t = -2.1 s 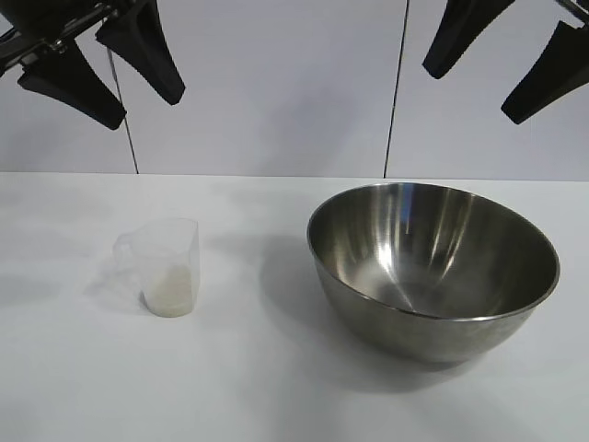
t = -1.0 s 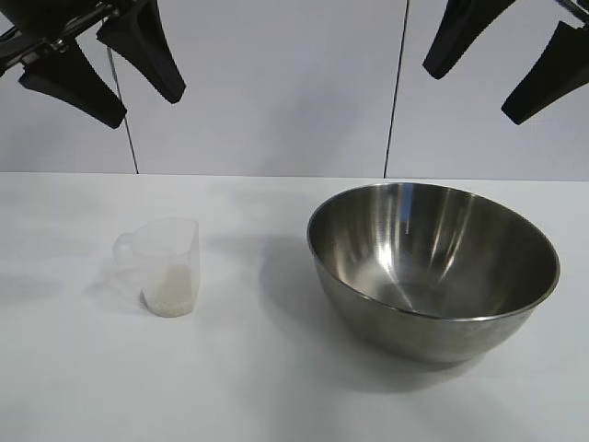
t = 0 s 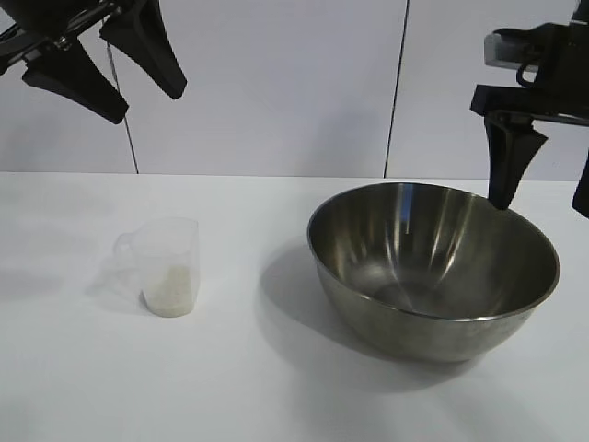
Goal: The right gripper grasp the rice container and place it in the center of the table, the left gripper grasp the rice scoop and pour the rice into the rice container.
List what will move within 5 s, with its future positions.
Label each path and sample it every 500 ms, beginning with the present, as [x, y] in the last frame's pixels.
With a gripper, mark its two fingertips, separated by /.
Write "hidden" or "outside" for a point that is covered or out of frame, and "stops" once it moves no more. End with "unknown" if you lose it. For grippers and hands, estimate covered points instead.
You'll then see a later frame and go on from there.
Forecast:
stainless steel bowl: [433, 271] [433, 271] [433, 271] [426, 271] [393, 249] [376, 219] [340, 240] [331, 269] [328, 277] stops
left gripper: [122, 116]/[180, 91] [123, 115]/[180, 90] [124, 112]/[181, 87] [125, 108]/[182, 84] stops
right gripper: [498, 205]/[580, 211] [508, 204]/[587, 211] [478, 250]/[556, 261] [465, 273]/[519, 274] [468, 265]/[490, 264] [450, 240]/[472, 241] [419, 255]/[441, 255] [414, 279]/[435, 278] [408, 285]/[433, 283] [402, 259]/[445, 262] [419, 175]/[487, 189]

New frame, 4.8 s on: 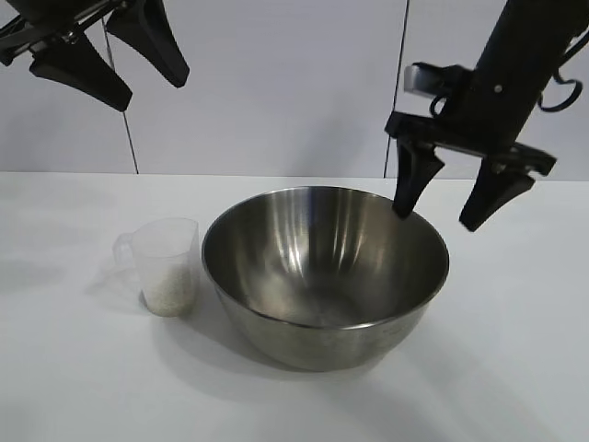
left gripper: [126, 103]/[183, 80] [126, 103]/[183, 80] [129, 98]/[184, 75] [110, 106]/[180, 86] [84, 117]/[166, 98] [56, 130]/[86, 117] [42, 140]/[33, 133] [52, 169]/[42, 162] [105, 237]/[87, 231] [130, 288]/[103, 280] [126, 272]/[99, 264]
right gripper: [401, 214]/[468, 227] [456, 96]/[528, 113] [524, 57]/[587, 83] [524, 59]/[587, 86] [502, 110]/[578, 143] [497, 108]/[573, 141] stops

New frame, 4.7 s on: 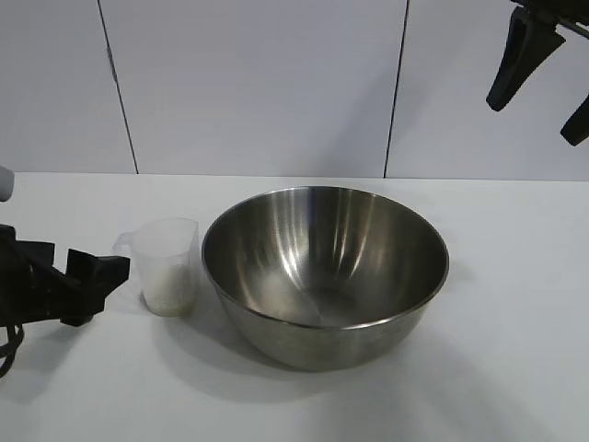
clear plastic rice scoop cup: [163, 266] [163, 266] [163, 266] [163, 266] [165, 265] [168, 264] [162, 262] [151, 254] [149, 231] [166, 161] [235, 149]
white rice: [169, 291] [169, 291] [169, 291] [169, 291] [171, 290] [175, 289] [169, 287] [158, 279] [158, 256] [169, 188] [229, 179]
left gripper: [128, 271]/[99, 263] [125, 272]/[99, 264] [123, 274]/[99, 265] [124, 305]/[104, 295] [136, 293]/[123, 278] [140, 288]/[137, 265] [140, 278]/[128, 255] [141, 264]/[114, 241] [140, 243]/[111, 219] [145, 172]/[125, 137] [198, 158]/[203, 110]

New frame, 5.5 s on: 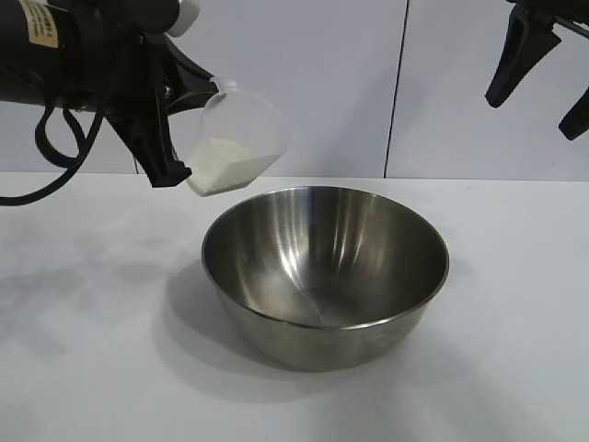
clear plastic rice scoop cup: [235, 140] [247, 115] [255, 121] [258, 119] [256, 114] [249, 111] [247, 109] [246, 103] [245, 96] [211, 87] [135, 74]
white rice: [221, 166] [244, 137] [259, 140] [266, 136] [277, 164] [297, 266] [318, 299] stops
left gripper: [182, 177]/[217, 89] [192, 162]/[253, 63] [189, 169]/[279, 65] [186, 155]/[287, 62] [182, 131]/[285, 61] [167, 114]/[278, 64] [157, 105]/[273, 68] [184, 95]/[253, 60] [211, 86]/[232, 52] [186, 82]/[189, 38] [93, 85]/[116, 17]

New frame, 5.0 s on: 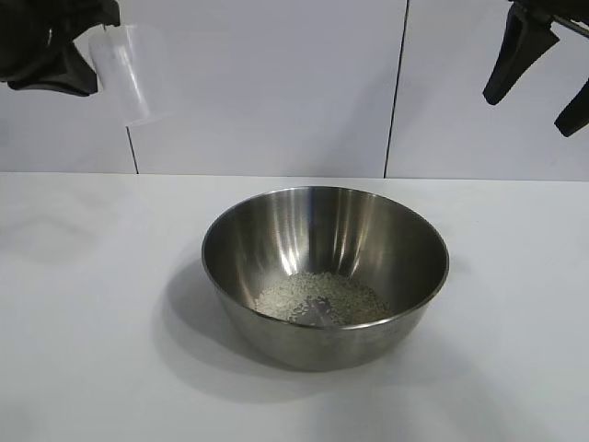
clear plastic rice scoop cup: [135, 74] [118, 95] [108, 153] [123, 198] [126, 243] [112, 267] [117, 274] stops
left gripper: [93, 85]/[116, 17] [79, 104]/[102, 37] [77, 156]/[86, 120] [103, 202]/[80, 182] [108, 255]/[88, 227] [99, 283]/[77, 248] [76, 302]/[69, 269] [32, 309]/[24, 284] [38, 185]/[25, 161] [59, 78]/[54, 54] [47, 26]/[99, 19]

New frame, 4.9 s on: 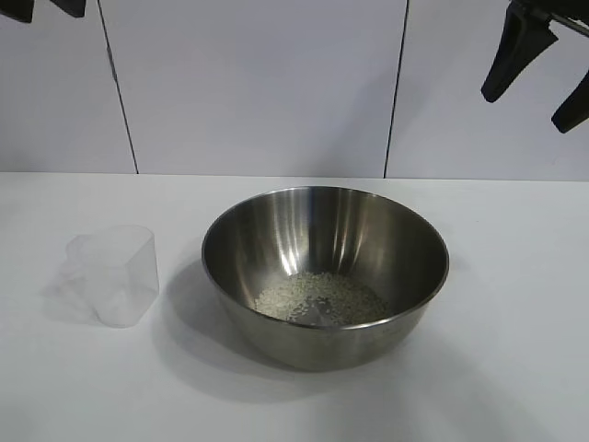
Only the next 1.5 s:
left gripper: [27, 18]/[80, 12] [140, 67]/[187, 51] [158, 97]/[219, 78] [163, 100]/[227, 75]
right gripper: [489, 97]/[559, 127] [472, 92]/[541, 131] [434, 93]/[503, 132] [434, 93]/[503, 132]

